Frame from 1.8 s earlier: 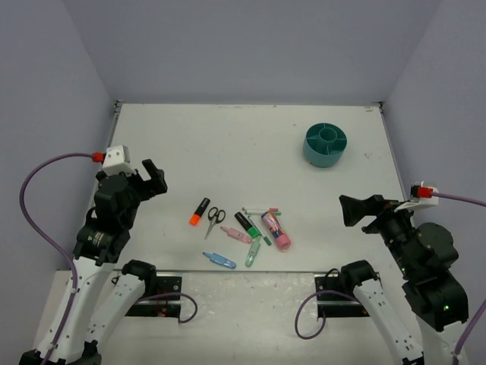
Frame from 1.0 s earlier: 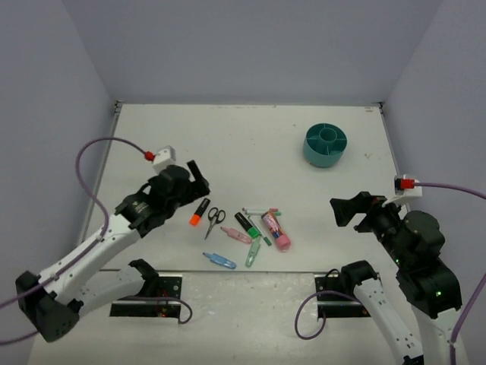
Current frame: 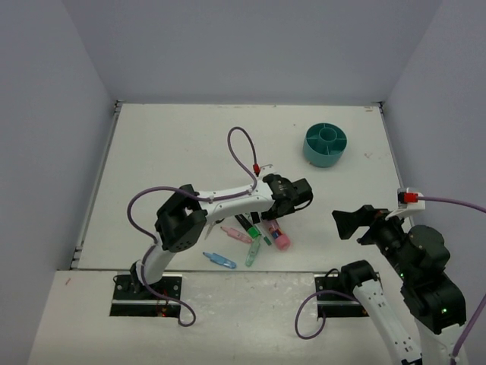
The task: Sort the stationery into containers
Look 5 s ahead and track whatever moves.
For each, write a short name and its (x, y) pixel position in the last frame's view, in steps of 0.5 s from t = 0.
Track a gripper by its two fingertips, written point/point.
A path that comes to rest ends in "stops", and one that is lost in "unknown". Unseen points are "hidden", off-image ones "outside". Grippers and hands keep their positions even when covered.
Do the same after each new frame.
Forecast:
pink-capped tube of colored pens: (276, 230) (276, 230) (279, 231) (281, 223) (280, 204) (282, 196) (291, 189) (293, 176) (315, 142) (331, 121) (331, 131)
robot's left gripper: (257, 217)/(280, 210) (261, 221)/(279, 217) (265, 222)/(279, 219) (276, 210)/(290, 206) (266, 191)/(279, 184) (269, 183)/(278, 176) (278, 179)/(286, 172) (269, 181)/(287, 171) (186, 177)/(215, 166) (153, 201)/(186, 198) (148, 201)/(181, 197)
robot's right gripper: (335, 211)/(362, 211) (333, 212)/(359, 211) (333, 212)/(359, 211) (328, 213)/(354, 212) (303, 221)/(320, 211) (292, 219)/(297, 205) (287, 206)/(289, 200) (290, 192)/(294, 188) (313, 157)/(324, 158) (328, 123)/(341, 127) (328, 135)/(340, 138)

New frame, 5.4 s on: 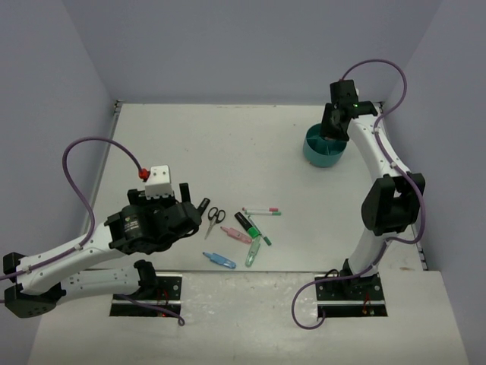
robot's left gripper: (148, 201)/(181, 197) (150, 201)/(182, 197) (152, 202)/(184, 197) (150, 203)/(183, 198) (153, 204)/(185, 200) (152, 204)/(185, 200) (153, 204)/(185, 200) (154, 204)/(186, 201) (198, 210)/(223, 206) (238, 204)/(256, 204) (259, 211)/(265, 212)
robot's right gripper: (326, 137)/(337, 140) (317, 126)/(344, 131) (262, 182)/(288, 175) (244, 235)/(259, 231) (240, 248)/(252, 248) (246, 254)/(259, 255) (251, 257)/(259, 258) (259, 257)/(265, 258) (255, 246)/(261, 245) (256, 241)/(262, 237) (256, 234)/(262, 231)

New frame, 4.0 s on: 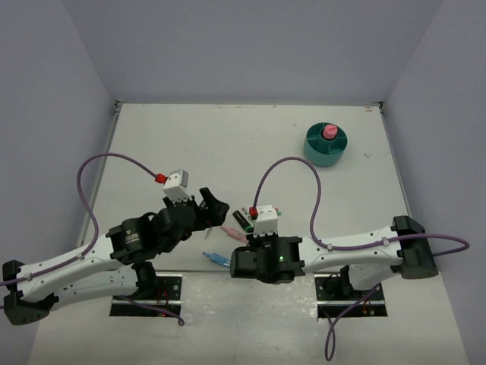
pale green highlighter: hidden hidden hidden hidden (234, 203) (239, 196) (247, 202) (249, 203) stops
robot's left gripper: (202, 209)/(227, 205) (239, 204)/(257, 204) (260, 212)/(264, 212) (248, 207)/(250, 207) (234, 182)/(236, 183) (243, 181)/(245, 181) (254, 188)/(255, 188) (255, 190)/(256, 191) (253, 189)/(254, 190) (257, 193)/(258, 194) (258, 191)/(259, 192)
robot's right gripper: (255, 245)/(262, 244) (256, 240)/(261, 236) (256, 234)/(263, 231) (246, 236)/(252, 233) (228, 255)/(252, 238) (258, 230)/(271, 223) (248, 225)/(257, 222) (245, 219)/(259, 215) (246, 223)/(255, 219) (242, 219)/(251, 215) (243, 216)/(249, 214)

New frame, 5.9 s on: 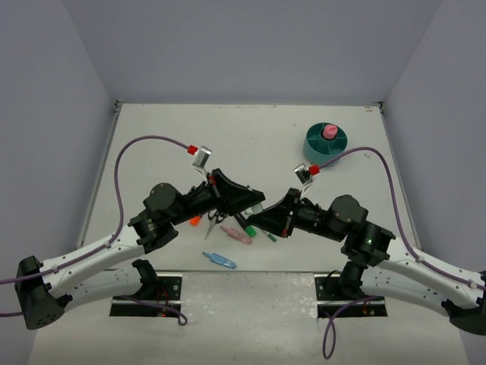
pale green highlighter: (256, 204) (254, 197) (252, 191) (248, 190) (241, 194) (235, 195) (232, 190) (229, 184) (234, 193) (241, 211) (241, 213)
robot's left gripper: (264, 197)/(265, 197) (259, 194)/(269, 204) (263, 203)/(273, 207) (253, 197)/(262, 199) (234, 180)/(242, 183) (238, 184)/(239, 185) (240, 182)/(241, 183) (237, 177)/(237, 178) (227, 174)/(240, 188) (240, 196)/(241, 203) (246, 202)/(246, 205)
robot's right gripper: (248, 217)/(249, 216) (247, 211)/(248, 209) (245, 204)/(246, 203) (238, 207)/(239, 205) (238, 221)/(239, 220) (238, 223)/(239, 221) (232, 216)/(233, 214) (227, 202)/(229, 199) (236, 215)/(236, 212) (240, 228)/(240, 225) (243, 232)/(243, 228)

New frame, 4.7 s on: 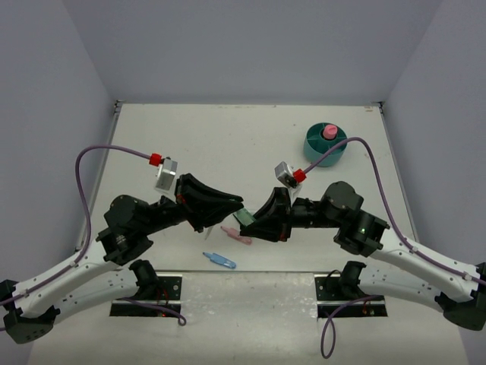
pale green highlighter: (242, 214) (241, 213) (239, 212) (245, 214) (255, 215) (260, 212) (277, 166) (310, 131) (310, 134) (310, 137) (309, 139)
robot's left gripper: (242, 199)/(243, 202) (245, 202)/(245, 205) (244, 195)/(244, 198) (257, 202)/(258, 205) (255, 207)/(256, 209) (255, 205)/(257, 207) (276, 163)/(279, 164) (310, 122)/(313, 123) (312, 121)/(314, 122) (307, 123)/(309, 124) (298, 122)/(316, 126)
robot's right gripper: (240, 230)/(240, 227) (244, 229)/(244, 226) (233, 225)/(233, 222) (236, 232)/(236, 229) (256, 225)/(256, 222) (255, 225)/(266, 204) (311, 200)/(334, 198) (339, 208)/(361, 207) (346, 219)/(364, 216) (336, 224)/(354, 219) (325, 223)/(345, 218)

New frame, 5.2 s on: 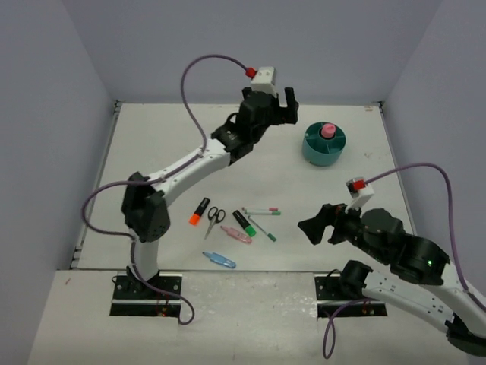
pale pink highlighter: (237, 235) (237, 235) (237, 235) (238, 234) (241, 231) (243, 220) (245, 219) (246, 218) (240, 217) (238, 216) (246, 215)
robot's left gripper: (268, 105)/(296, 106) (173, 179)/(202, 174) (147, 193)/(175, 190) (153, 195)/(181, 193) (155, 195)/(183, 194) (206, 207)/(222, 205) (234, 203)/(239, 204) (248, 211)/(248, 211) (238, 210)/(238, 210) (234, 193)/(235, 193) (245, 198)/(245, 198)
robot's right gripper: (300, 223)/(323, 217) (249, 236)/(264, 226) (228, 235)/(236, 226) (235, 239)/(240, 233) (238, 241)/(242, 236) (245, 227)/(250, 223) (248, 229)/(253, 224) (248, 225)/(253, 220) (240, 229)/(245, 224) (242, 247)/(258, 233) (248, 233)/(256, 226)

